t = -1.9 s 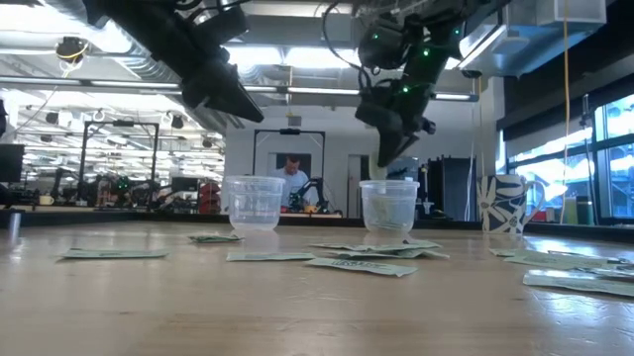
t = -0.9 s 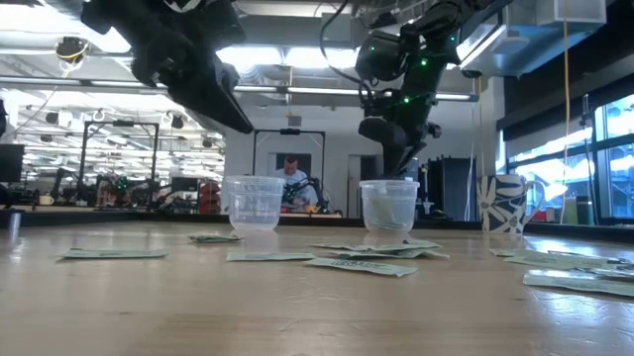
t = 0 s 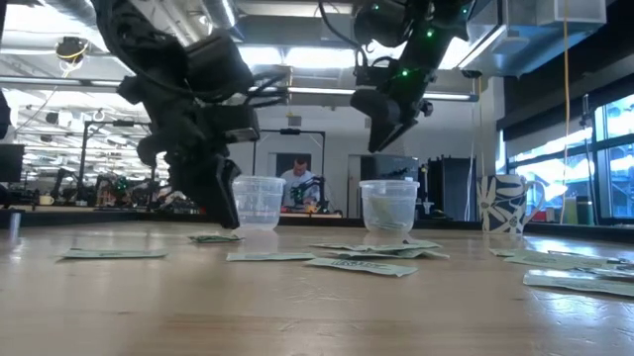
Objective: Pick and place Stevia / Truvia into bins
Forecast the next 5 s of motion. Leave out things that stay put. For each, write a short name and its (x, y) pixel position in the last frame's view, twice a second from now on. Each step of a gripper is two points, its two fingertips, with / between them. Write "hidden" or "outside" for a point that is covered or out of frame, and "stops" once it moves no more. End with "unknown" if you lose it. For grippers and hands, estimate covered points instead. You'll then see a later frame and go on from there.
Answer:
green and white sweetener packet: (216, 238) (222, 238) (231, 237) (240, 169) (251, 124) (252, 149) (253, 175) (254, 203) (255, 218) stops
robot's left gripper: (235, 228)/(229, 227) (228, 249)/(224, 249) (228, 255)/(228, 255) (229, 190)/(228, 190) (253, 115)/(253, 115) (257, 157)/(257, 157) (260, 172)/(260, 172) (256, 178)/(257, 180) (266, 143)/(268, 143) (270, 69)/(270, 66) (218, 54)/(209, 46)
robot's right gripper: (371, 152)/(377, 150) (369, 151)/(376, 149) (370, 151)/(376, 149) (373, 124)/(380, 124) (407, 127)/(414, 124) (410, 145)/(416, 144) (399, 133)/(402, 135) (397, 100)/(397, 106) (388, 79)/(388, 88) (421, 31)/(413, 45) (431, 30)/(423, 41)

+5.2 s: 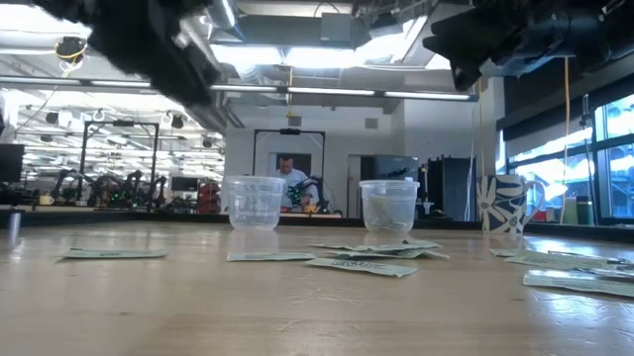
pale green sweetener packet: (114, 254) (114, 254) (114, 254) (109, 253) (90, 253) (108, 245) (127, 238) (164, 213) (277, 114) (319, 94) (322, 94)
robot's left gripper: (208, 100)/(192, 88) (176, 211)/(154, 207) (163, 256)/(142, 256) (147, 270)/(138, 271) (139, 277)/(112, 282) (138, 280)/(129, 282) (153, 241)/(153, 241) (205, 186)/(205, 186) (291, 71)/(291, 71) (316, 72)/(316, 72) (314, 81)/(314, 81)
robot's right gripper: (431, 29)/(423, 42) (433, 41)/(425, 54) (433, 42)/(425, 55) (435, 51)/(427, 63) (435, 51)/(427, 63) (436, 56)/(429, 68) (437, 59)/(429, 71) (437, 59)/(429, 71) (417, 42)/(410, 54) (372, 93)/(368, 101) (328, 111)/(328, 119)

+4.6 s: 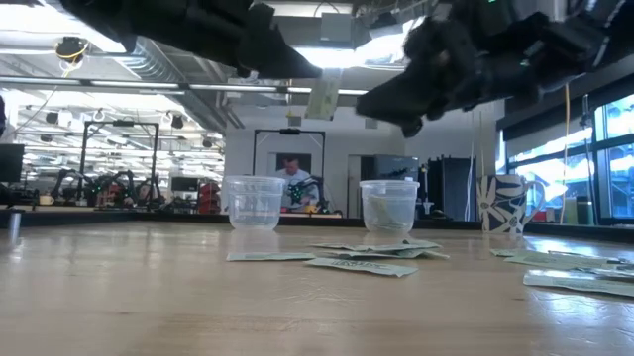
pale green sweetener packet: (324, 94) (322, 94) (320, 95) (320, 96) (323, 99) (362, 132) (385, 162) (385, 191) (387, 210) stops
robot's left gripper: (319, 73)/(319, 73) (314, 80)/(314, 80) (314, 74)/(314, 74) (314, 74)/(314, 74) (299, 79)/(304, 80) (294, 93)/(297, 91) (293, 96)/(296, 94) (293, 96)/(295, 95) (302, 123)/(301, 121) (330, 202)/(327, 203) (324, 225)/(321, 228)
robot's right gripper: (357, 103)/(355, 111) (327, 111)/(327, 119) (326, 110)/(327, 118) (326, 110)/(326, 111) (327, 110)/(327, 110) (382, 146)/(382, 146) (394, 172)/(394, 172) (393, 177)/(394, 177) (390, 135)/(394, 137) (400, 95)/(403, 99) (405, 99)/(407, 102)

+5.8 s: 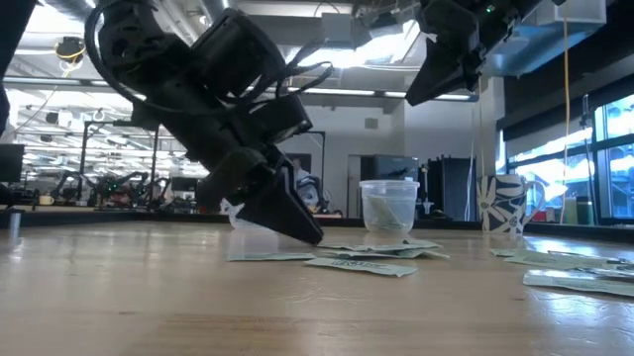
pale green sweetener packet: (346, 247) (353, 246) (353, 212) (345, 152) (343, 125) (345, 109) (348, 110) (363, 112) (390, 127) (393, 161) (392, 199)
robot's left gripper: (319, 236)/(317, 241) (322, 267)/(322, 269) (319, 227)/(319, 227) (324, 144)/(324, 145) (321, 119)/(321, 119) (328, 98)/(328, 99) (326, 98)/(326, 99) (311, 104)/(316, 116) (314, 138)/(316, 140) (305, 151)/(304, 150) (305, 152)/(304, 150)
robot's right gripper: (407, 101)/(409, 104) (407, 101)/(409, 104) (406, 102)/(408, 106) (378, 127)/(380, 131) (362, 122)/(364, 126) (354, 112)/(356, 116) (355, 114)/(355, 114) (365, 105)/(365, 105) (401, 132)/(401, 132) (405, 169)/(405, 169) (405, 183)/(406, 183)

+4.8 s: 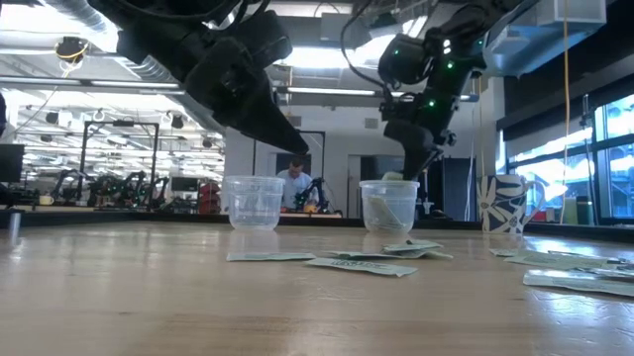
pale green sweetener packet: (394, 182) (390, 208) stops
pale green sweetener packet: (423, 243) (423, 243) (423, 243) (423, 243) (419, 242) (406, 216) (393, 176) (391, 171) (390, 169) (390, 180) (389, 196)
robot's left gripper: (305, 152)/(304, 150) (305, 152)/(304, 150) (305, 152)/(304, 151) (303, 154)/(302, 153) (301, 157)/(299, 156) (300, 158)/(298, 158) stops
robot's right gripper: (406, 182)/(406, 182) (404, 174)/(409, 173) (415, 166)/(412, 169) (413, 207)/(408, 207) (421, 249)/(416, 247) (418, 242)/(418, 242) (383, 137)/(383, 137) (397, 150)/(397, 150) (399, 171)/(399, 171) (400, 176)/(401, 175) (394, 166)/(398, 166)

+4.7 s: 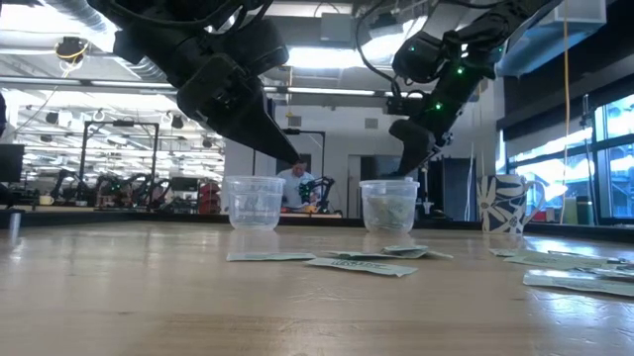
pale green sweetener packet: (389, 185) (389, 204) stops
pale green sweetener packet: (515, 252) (515, 252) (515, 252) (517, 252) (519, 251) (516, 251) (507, 250) (505, 248) (501, 246) (429, 168) (390, 149)
robot's right gripper: (399, 176)/(401, 175) (392, 161)/(392, 163) (414, 159)/(408, 161) (514, 225)/(509, 225) (532, 262)/(527, 261) (525, 261)/(525, 261) (514, 258)/(510, 257) (516, 266)/(512, 265) (504, 258)/(503, 258) (430, 169)/(430, 169) (393, 148)/(393, 148)

